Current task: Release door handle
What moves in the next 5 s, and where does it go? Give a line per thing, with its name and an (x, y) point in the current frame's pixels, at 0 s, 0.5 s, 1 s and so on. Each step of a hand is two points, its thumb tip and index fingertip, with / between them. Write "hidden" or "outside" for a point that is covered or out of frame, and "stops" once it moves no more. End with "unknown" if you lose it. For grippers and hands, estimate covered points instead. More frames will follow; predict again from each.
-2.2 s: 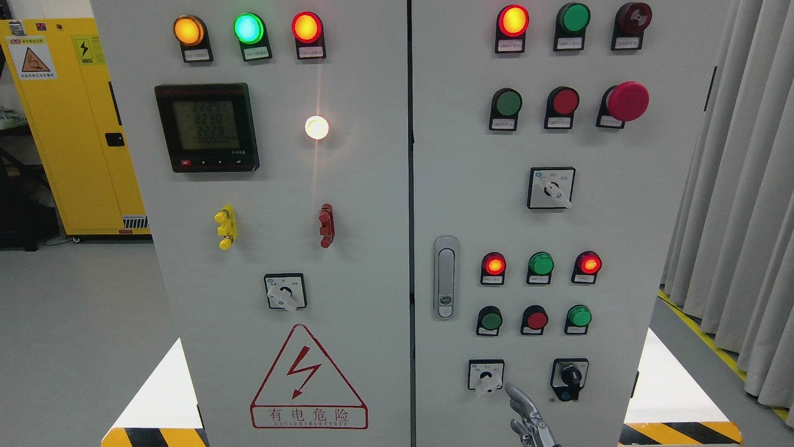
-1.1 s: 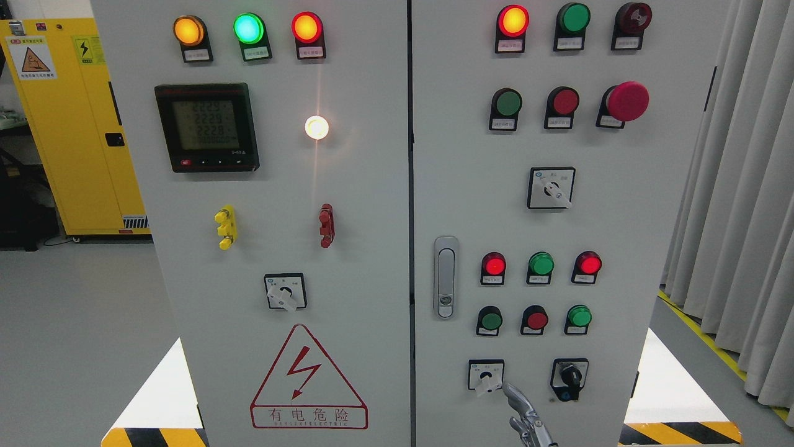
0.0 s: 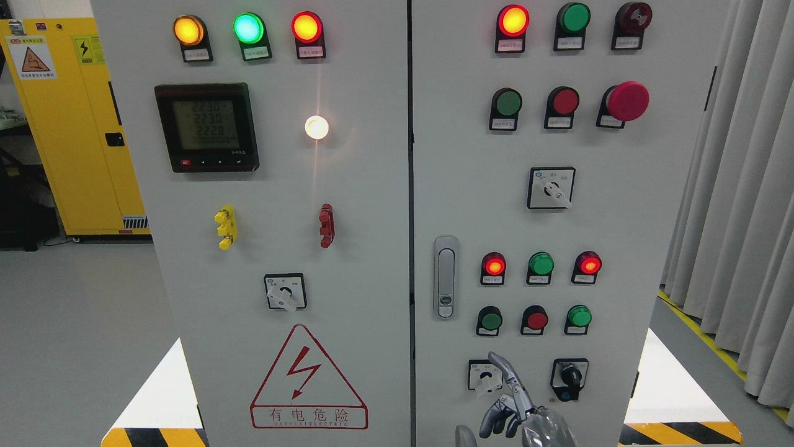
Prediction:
five-fingered robot hand: (462, 427)/(490, 354) (440, 407)/(467, 334) (429, 393)/(453, 322) (421, 379)/(443, 311) (421, 368)/(443, 302) stops

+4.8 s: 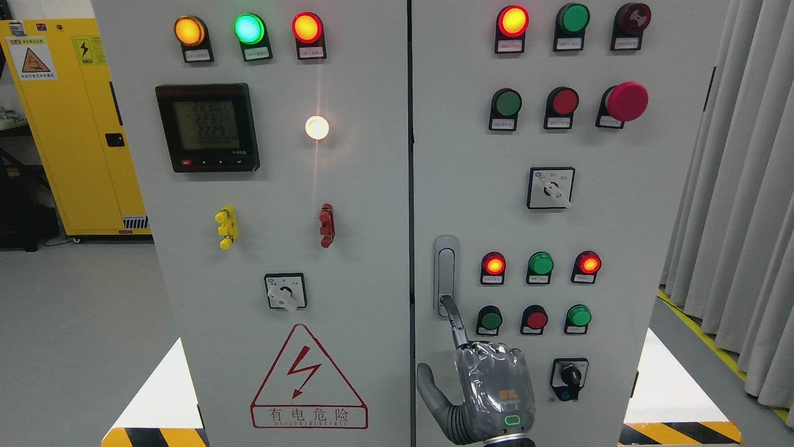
five-fingered robot hand: (422, 364)/(444, 298) (422, 366)/(444, 298) (421, 371)/(443, 302) (419, 373)/(443, 305) (420, 376)/(442, 309) (423, 375)/(443, 313) (429, 375)/(444, 333) (434, 375)/(444, 352) (431, 375)/(456, 375) (426, 370)/(468, 386) (425, 358)/(473, 380)

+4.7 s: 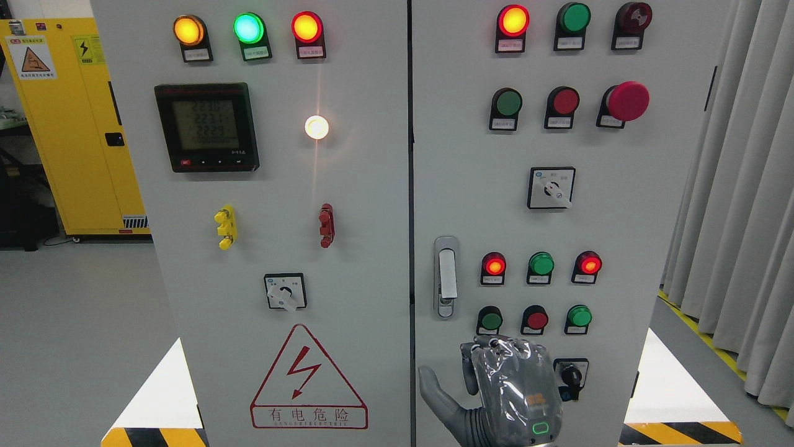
five-fingered robot hand: (424, 368)/(473, 390) (425, 352)/(473, 373) (425, 336)/(473, 357) (426, 321)/(473, 342) (429, 310)/(475, 332) (431, 303)/(476, 325) (433, 300)/(476, 321) (434, 296)/(475, 317) (436, 293)/(475, 315) stops

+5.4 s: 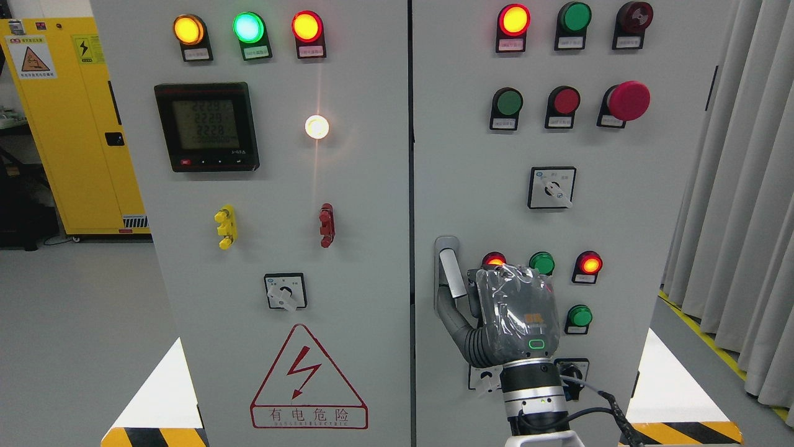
five-fingered robot hand: (443, 288)/(476, 314) (444, 288)/(476, 314) (446, 287)/(478, 314) (450, 287)/(482, 314) (453, 285)/(484, 314) (455, 285)/(486, 313) (457, 284)/(488, 313) stops

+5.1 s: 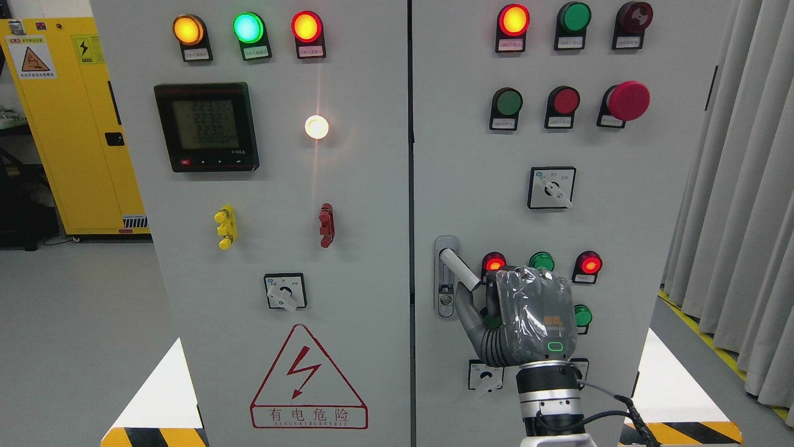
five-fingered robot hand: (462, 284)/(494, 313) (462, 284)/(494, 313) (462, 284)/(495, 313) (462, 284)/(495, 312) (463, 282)/(497, 311) (464, 281)/(499, 309) (464, 276)/(499, 304) (466, 273)/(501, 302) (467, 270)/(502, 300) stops

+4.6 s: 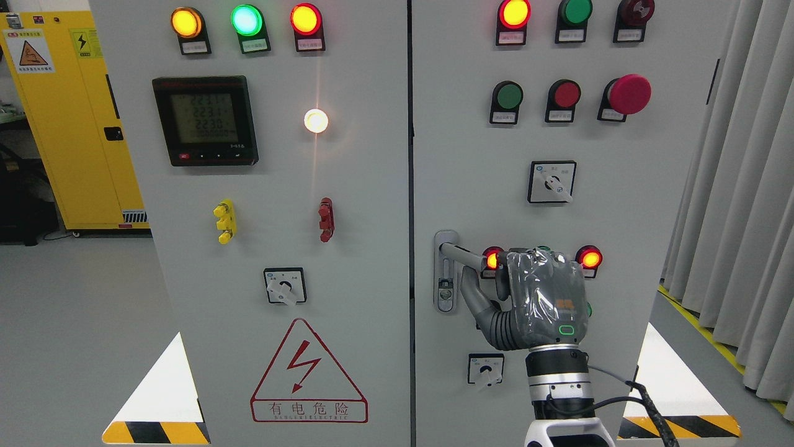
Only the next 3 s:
five-fingered robot hand: (468, 267)/(502, 297) (468, 266)/(502, 296) (468, 266)/(502, 296) (468, 266)/(502, 296) (471, 278)/(506, 306) (484, 302)/(514, 313) (502, 329)/(523, 313)

